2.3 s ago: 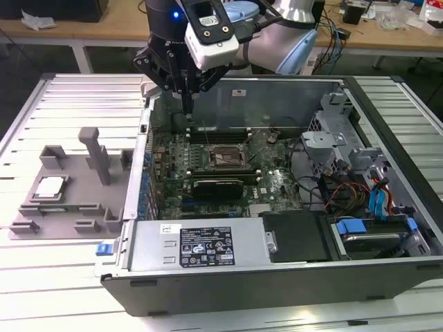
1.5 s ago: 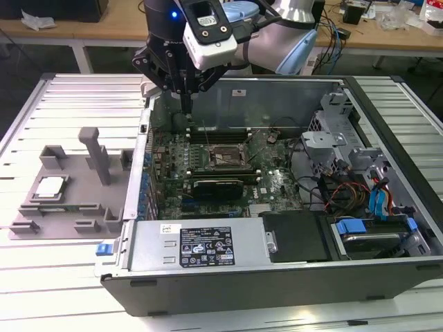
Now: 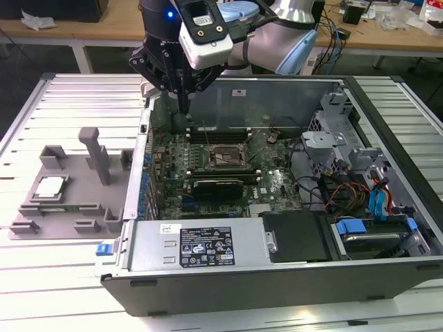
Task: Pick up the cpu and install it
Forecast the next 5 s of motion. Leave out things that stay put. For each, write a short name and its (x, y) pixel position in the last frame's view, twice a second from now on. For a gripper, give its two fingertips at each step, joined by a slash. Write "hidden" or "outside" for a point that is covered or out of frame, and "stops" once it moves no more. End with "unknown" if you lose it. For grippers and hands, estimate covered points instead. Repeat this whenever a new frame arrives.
gripper: (185, 113)/(185, 113) (184, 113)/(184, 113) (183, 113)/(183, 113) (182, 113)/(181, 113) (180, 112)/(179, 112) (177, 112)/(177, 112) (175, 112)/(174, 112) (170, 111)/(169, 111) (164, 111)/(164, 111) (158, 111)/(158, 111) (153, 110)/(152, 110)

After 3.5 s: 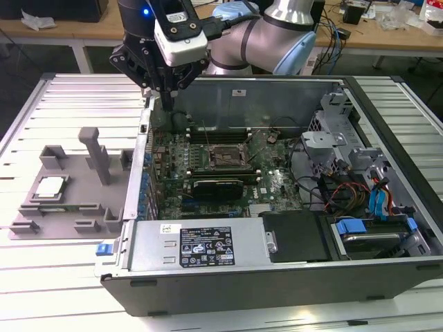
gripper: (170, 111)/(169, 111) (164, 111)/(164, 111) (158, 111)/(158, 111) (153, 110)/(152, 110) (147, 109)/(146, 109) (142, 109)/(141, 109) (137, 109)/(137, 109) (130, 108)/(130, 108) (125, 108)/(125, 108) (116, 108)/(116, 108) (109, 107)/(109, 107)

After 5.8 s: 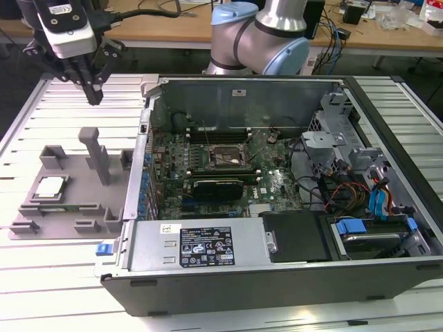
gripper: (99, 106)/(98, 106) (91, 106)/(91, 106) (84, 105)/(84, 105) (79, 105)/(78, 105) (72, 106)/(71, 106) (65, 108)/(64, 108) (63, 108)/(62, 108) (62, 108)/(62, 108) (59, 111)/(59, 111) (56, 115)/(55, 115) (52, 117)/(52, 117)

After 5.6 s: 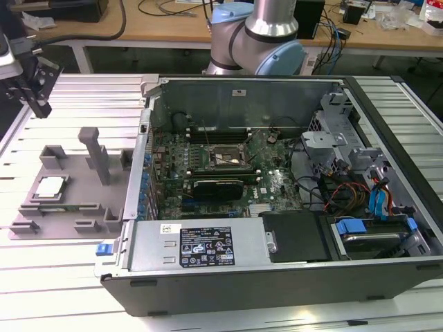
gripper: (48, 120)/(48, 120) (45, 124)/(45, 124) (45, 131)/(44, 131) (45, 136)/(45, 136) (45, 136)/(45, 136) (45, 136)/(45, 136) (45, 136)/(44, 136) (42, 139)/(42, 139) (42, 141)/(42, 141) (41, 143)/(41, 143) (41, 146)/(40, 146)

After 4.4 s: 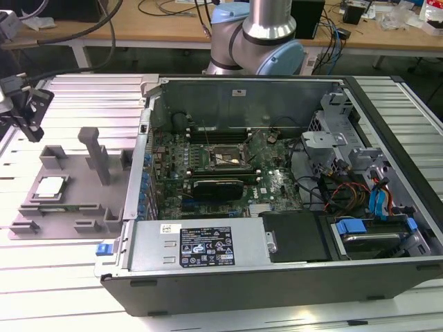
gripper: (41, 143)/(41, 143) (41, 145)/(41, 145) (40, 148)/(40, 148) (39, 151)/(39, 151) (39, 154)/(38, 154) (40, 159)/(40, 159) (42, 165)/(42, 165) (43, 170)/(42, 170) (43, 177)/(42, 177) (45, 183)/(45, 183) (50, 186)/(49, 186)

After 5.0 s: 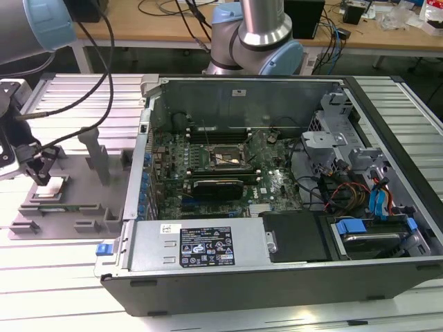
gripper: (50, 186)/(49, 186) (51, 187)/(51, 187) (55, 187)/(48, 187) (62, 187)/(40, 187) (64, 188)/(39, 188) (66, 189)/(41, 190) (67, 190)/(42, 190) stops

